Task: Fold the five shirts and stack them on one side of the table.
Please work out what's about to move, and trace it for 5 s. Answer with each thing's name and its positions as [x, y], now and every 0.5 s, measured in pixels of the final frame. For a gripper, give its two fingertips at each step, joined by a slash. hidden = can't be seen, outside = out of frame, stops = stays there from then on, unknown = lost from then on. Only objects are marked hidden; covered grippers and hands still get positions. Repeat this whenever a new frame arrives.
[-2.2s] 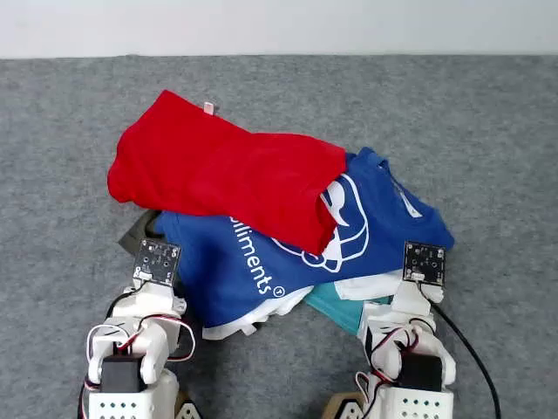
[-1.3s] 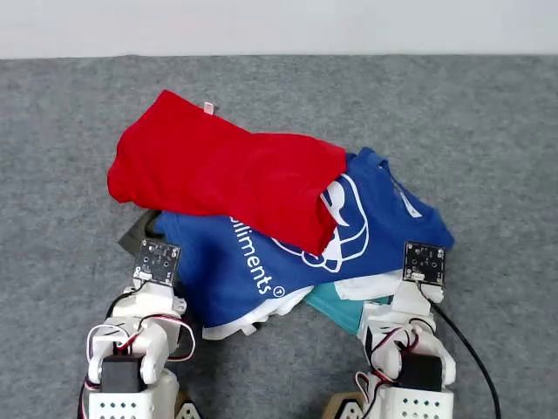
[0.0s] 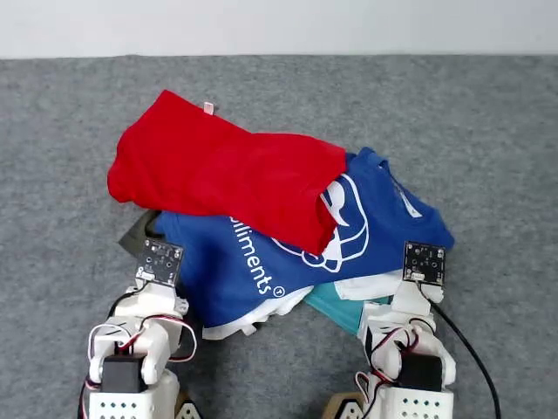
red shirt: [228, 173] [228, 173] [228, 173] [228, 173] [228, 174] [227, 176] [205, 126] [192, 96] hidden hidden [4, 192]
blue printed shirt: [295, 236] [295, 236] [295, 236] [295, 236] [294, 236] [293, 237] [243, 191] [154, 182] [4, 227] [20, 236] [33, 243]
white shirt: [292, 269] [292, 269] [292, 269] [292, 269] [291, 269] [289, 270] [224, 228] [185, 203] hidden hidden [44, 260]
left gripper: [158, 283]/[167, 285] [158, 281]/[167, 283] [137, 233]/[147, 236] [174, 209]/[186, 214] [242, 227]/[256, 224] [276, 274]/[284, 249] [193, 182]/[201, 174] [144, 127]/[151, 129] outside outside [197, 195]/[182, 169]

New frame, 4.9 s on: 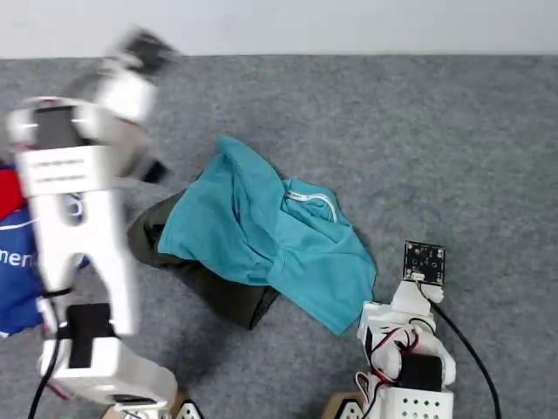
teal shirt: [270, 237] [270, 237] [262, 226] [180, 189] [99, 187] [48, 214] [37, 217] stops
left gripper: [157, 176]/[135, 153] [277, 241]/[268, 211] [276, 211]/[274, 195] [111, 140]/[115, 134] outside outside outside [92, 179]/[74, 170] [184, 184]/[167, 170] [240, 205]/[221, 185] [244, 203]/[233, 189]
right gripper: [392, 312]/[401, 312] [392, 312]/[401, 312] [392, 312]/[401, 312] [392, 312]/[401, 312] [392, 312]/[401, 312] [392, 312]/[401, 312] [392, 312]/[401, 312] [392, 312]/[401, 312] [384, 293]/[393, 292] [388, 274]/[397, 271] [389, 270]/[398, 266]

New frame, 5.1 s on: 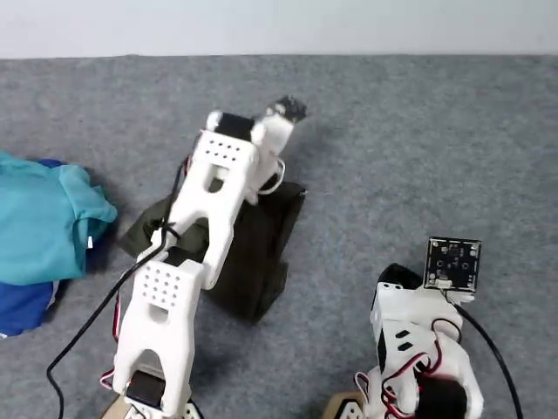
dark olive shirt: [224, 237] [222, 230] [223, 236] [220, 230] [218, 227] [218, 227] [218, 227] [217, 225] [219, 218] [235, 197] [235, 210]
left gripper: [242, 201]/[234, 189] [222, 175]/[217, 168] [220, 205]/[210, 194] [180, 192]/[166, 181] [160, 183]/[145, 173] [160, 183]/[145, 173] [160, 183]/[145, 173] [161, 185]/[144, 173] [149, 175]/[130, 162] [93, 129]/[67, 117] [80, 126]/[54, 118]
right gripper: [389, 270]/[398, 266] [381, 258]/[390, 254] [351, 217]/[374, 213] [321, 204]/[347, 196] [296, 202]/[322, 192] [284, 207]/[306, 195] [283, 206]/[295, 199] [276, 186]/[283, 182] [276, 153]/[283, 148] [314, 104]/[321, 98] [320, 152]/[329, 146]

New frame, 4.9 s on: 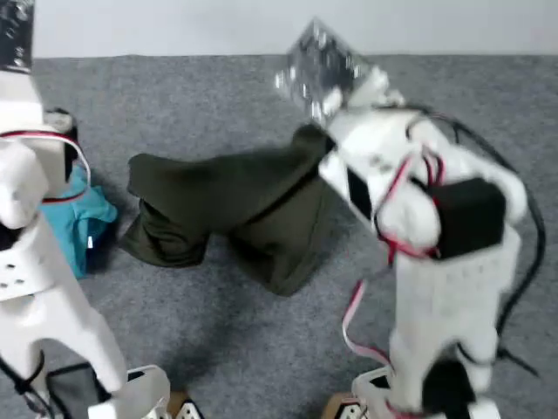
dark olive shirt: [235, 208] [235, 220] [234, 232] [234, 239] [241, 225] [255, 184] [259, 157] [265, 156] [263, 192] [260, 239] [264, 247]
left gripper: [66, 120]/[40, 113] [136, 150]/[111, 136] [205, 179]/[181, 159] [247, 196]/[225, 176] [230, 154]/[224, 148] [177, 65]/[170, 60] [99, 26]/[91, 22] [25, 26]/[17, 24] [62, 93]/[54, 90] [127, 177]/[120, 172] [158, 197]/[146, 189]
right gripper: [321, 141]/[330, 135] [319, 195]/[327, 189] [317, 249]/[324, 243] [316, 281]/[323, 275] [338, 250]/[345, 244] [389, 159]/[397, 153] [446, 82]/[455, 77] [517, 51]/[529, 46] [481, 98]/[491, 93] [417, 163]/[425, 159] [418, 186]/[425, 182]

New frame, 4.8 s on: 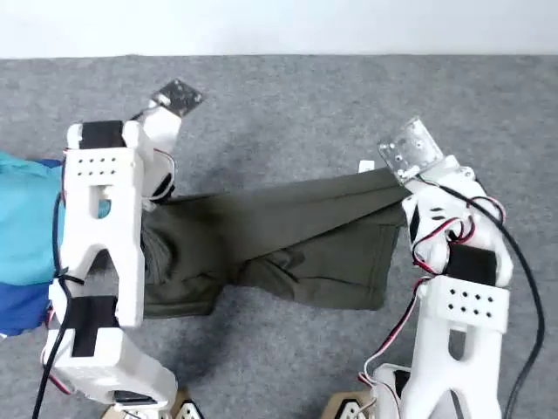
dark olive shirt: [263, 246] [265, 248] [269, 249] [274, 249] [270, 226] [256, 179] [260, 133] [269, 166] [268, 202] [266, 234] [269, 241]
left gripper: [145, 197]/[138, 191] [179, 196]/[158, 186] [207, 202]/[181, 185] [215, 205]/[202, 192] [188, 152]/[181, 145] [124, 41]/[115, 36] [51, 5]/[39, 2] [37, 39]/[27, 29] [49, 69]/[41, 60] [65, 96]/[57, 89] [134, 115]/[128, 109]
right gripper: [415, 181]/[422, 176] [423, 194]/[430, 189] [428, 203]/[435, 197] [428, 203]/[435, 197] [437, 183]/[444, 178] [444, 124]/[453, 119] [486, 72]/[497, 67] [525, 50]/[536, 44] [512, 82]/[523, 76] [488, 127]/[499, 120] [418, 138]/[425, 133]

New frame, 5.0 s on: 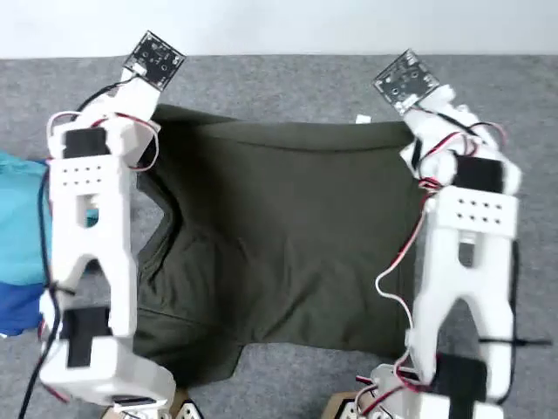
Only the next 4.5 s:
dark olive shirt: [269, 241] [263, 203] [261, 205] [256, 230] [248, 248] [243, 256] [246, 249] [255, 226] [260, 218] [256, 233]
left gripper: [134, 115]/[128, 109] [144, 74]/[138, 68] [135, 90]/[130, 84] [127, 133]/[122, 126] [118, 205]/[115, 198] [117, 249]/[113, 242] [117, 192]/[112, 185] [134, 110]/[129, 104] [149, 94]/[143, 88] [147, 151]/[142, 145]
right gripper: [418, 138]/[425, 133] [397, 100]/[404, 95] [391, 112]/[398, 107] [392, 167]/[398, 161] [393, 206]/[400, 200] [390, 253]/[396, 247] [386, 236]/[392, 230] [388, 157]/[395, 151] [390, 135]/[397, 129] [391, 186]/[397, 181]

